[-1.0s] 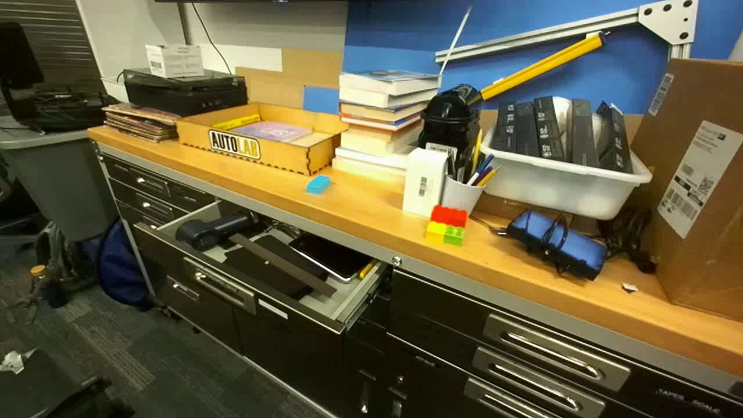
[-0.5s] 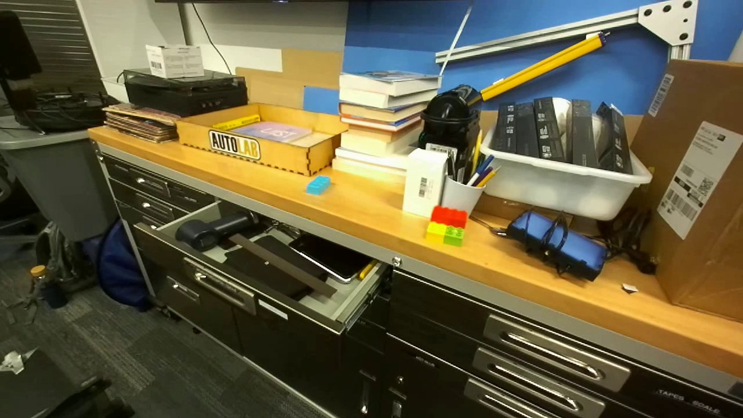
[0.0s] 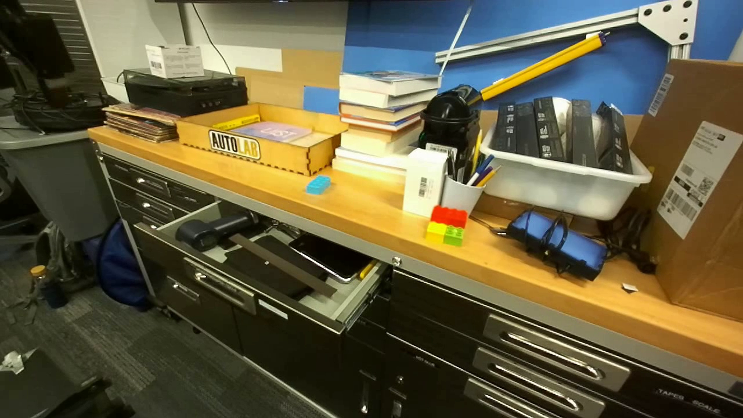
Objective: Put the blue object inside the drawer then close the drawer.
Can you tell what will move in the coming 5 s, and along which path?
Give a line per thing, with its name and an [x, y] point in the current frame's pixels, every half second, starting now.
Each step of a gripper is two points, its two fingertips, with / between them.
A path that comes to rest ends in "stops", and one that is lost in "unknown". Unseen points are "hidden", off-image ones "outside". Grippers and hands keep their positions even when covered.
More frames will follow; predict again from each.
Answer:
blue toy brick: [318, 185] [318, 185] [318, 185] [318, 185] [318, 185] [318, 185] [318, 185] [308, 180] [268, 181] [252, 210] [252, 236]
gripper: [63, 105]/[12, 88] [187, 102]/[148, 93] [251, 119]/[216, 114] [300, 144]/[268, 138] [326, 165]/[296, 157] [331, 180]/[302, 172] [329, 188]/[308, 181] [321, 187]/[310, 183] [277, 180]/[265, 176] [262, 215]/[251, 211] [262, 240]/[252, 235]

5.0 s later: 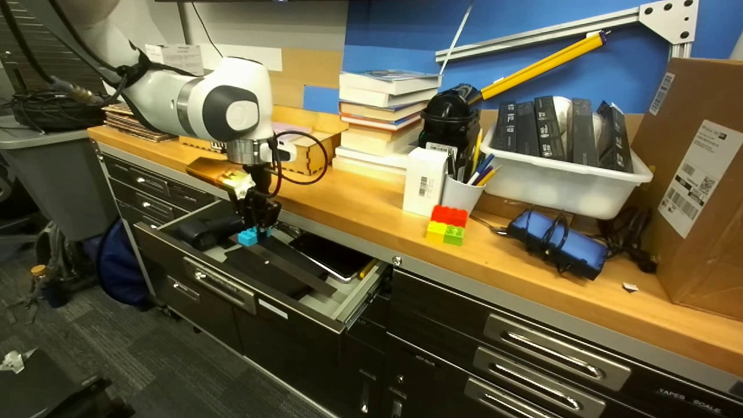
blue toy brick: [252, 236] [253, 247] [253, 247] [253, 247] [254, 247] [260, 243] [275, 234] [282, 229] hidden hidden hidden
black drawer with metal handle: [262, 265] [262, 265] [262, 265] [262, 265] [263, 264] [270, 262] [283, 255] [292, 250] stops
gripper: [262, 240]/[252, 235] [268, 247]/[246, 236] [268, 262]/[245, 245] [241, 270]/[218, 251] [227, 300]/[209, 282] [235, 297]/[230, 292] [263, 274]/[263, 273] [290, 252]/[290, 252] [288, 246]/[286, 245] [241, 216]/[225, 204] [206, 180]/[177, 163]

